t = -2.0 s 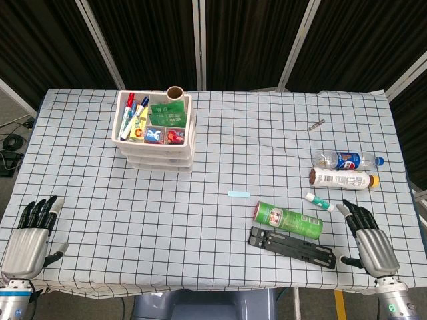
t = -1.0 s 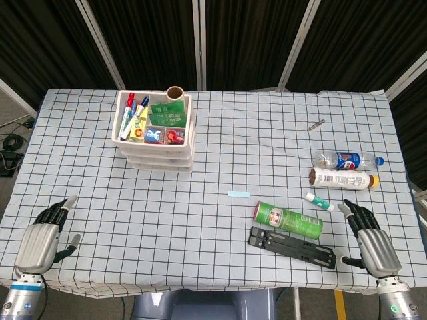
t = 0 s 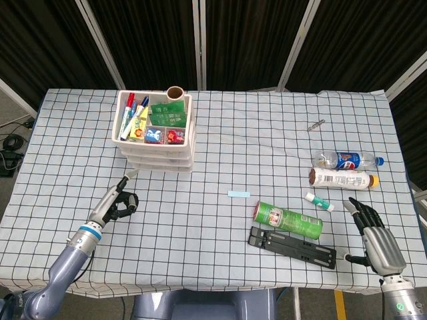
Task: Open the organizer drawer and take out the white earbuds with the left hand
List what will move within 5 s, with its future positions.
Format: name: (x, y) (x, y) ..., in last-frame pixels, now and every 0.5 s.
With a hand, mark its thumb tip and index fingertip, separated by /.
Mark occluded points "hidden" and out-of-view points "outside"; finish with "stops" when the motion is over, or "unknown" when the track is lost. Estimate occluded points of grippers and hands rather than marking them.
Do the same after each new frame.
clear plastic drawer: (156, 133) (156, 133) (156, 133) (156, 133) (157, 133) (157, 134) (157, 137) (157, 140) (157, 145) stops
left robot hand: (132, 197)/(137, 171) (141, 188)/(144, 163) (149, 181)/(150, 157) (155, 178)/(156, 155) (159, 178)/(161, 155) (162, 178)/(165, 156) (163, 181)/(169, 159) (163, 184)/(169, 163) (161, 188)/(168, 168) (157, 190)/(164, 170) (146, 200)/(156, 179)
right robot hand: (338, 249)/(344, 202) (338, 249)/(343, 202) (337, 249)/(342, 203) (337, 249)/(341, 203) (336, 249)/(341, 203) (336, 249)/(341, 203) (336, 249)/(341, 203) (336, 250)/(340, 203) (336, 250)/(340, 204) (333, 251)/(337, 205) (331, 252)/(335, 206)

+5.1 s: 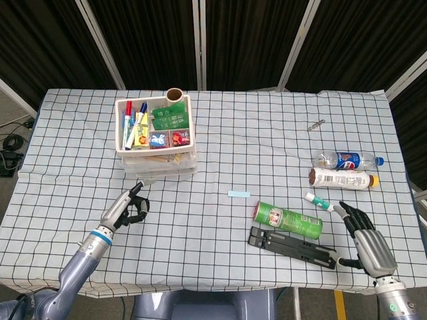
clear plastic drawer: (157, 147) (157, 147) (157, 147) (158, 147) (158, 151) (159, 163) (159, 169) stops
left robot hand: (144, 203)/(155, 181) (137, 197)/(145, 172) (139, 186)/(144, 161) (139, 184)/(146, 160) (142, 184)/(149, 167) (142, 192)/(150, 180) (141, 197)/(153, 186) (139, 195)/(150, 177) (141, 192)/(152, 166) (141, 189)/(153, 166) (143, 182)/(155, 159)

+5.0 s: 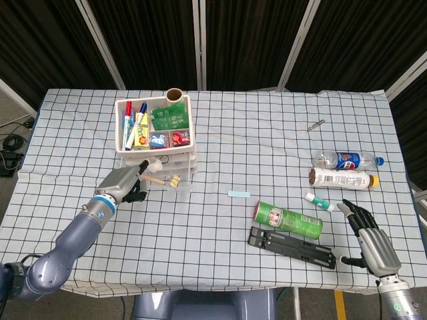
white earbuds case with black loop: (155, 165) (155, 165) (155, 165) (155, 166) (155, 168) (156, 164) (157, 164) (157, 164) (159, 166) (164, 171) (164, 171)
left robot hand: (143, 182)/(155, 159) (146, 180)/(158, 158) (142, 181)/(152, 162) (143, 182)/(153, 166) (141, 182)/(153, 176) (140, 180)/(152, 172) (138, 178)/(151, 161) (140, 180)/(151, 162) (142, 180)/(153, 165) (146, 180)/(158, 174) (148, 174)/(161, 167)

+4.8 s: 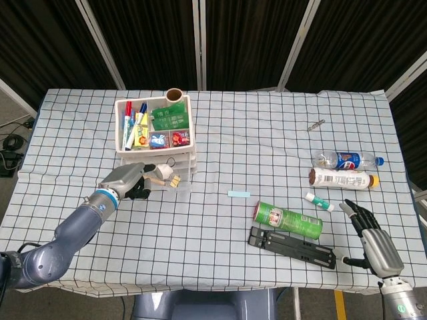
left robot hand: (148, 180)/(161, 177) (147, 164)/(161, 153) (145, 169)/(164, 153) (145, 173)/(167, 149) (150, 176)/(169, 156) (155, 178)/(171, 163) (154, 178)/(169, 164) (155, 178)/(170, 165) stops
right robot hand: (336, 251)/(340, 205) (336, 249)/(342, 203) (336, 248)/(342, 201) (336, 247)/(343, 201) (336, 245)/(344, 200) (339, 243)/(347, 198) (341, 241)/(349, 197) (343, 240)/(350, 196) stops

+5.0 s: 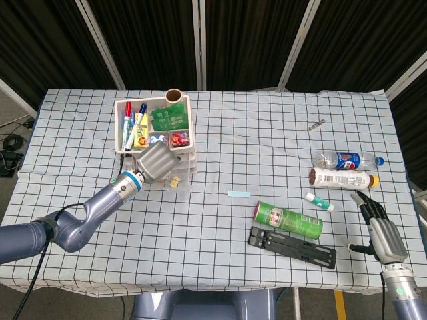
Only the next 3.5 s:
white earbuds case with black loop: (163, 171) (161, 171) (159, 170) (154, 169) (138, 171) (106, 186) (100, 193) (112, 214)
left robot hand: (158, 177)/(169, 167) (157, 177)/(167, 167) (155, 177)/(165, 166) (151, 176)/(160, 164) (136, 179)/(143, 166) (104, 194)/(107, 181) (97, 201)/(97, 187) (97, 207)/(93, 176)
right robot hand: (344, 239)/(352, 195) (344, 239)/(351, 195) (342, 239)/(350, 195) (341, 240)/(349, 195) (339, 241)/(348, 197) (337, 245)/(345, 199) (335, 247)/(344, 200) (334, 248)/(342, 201)

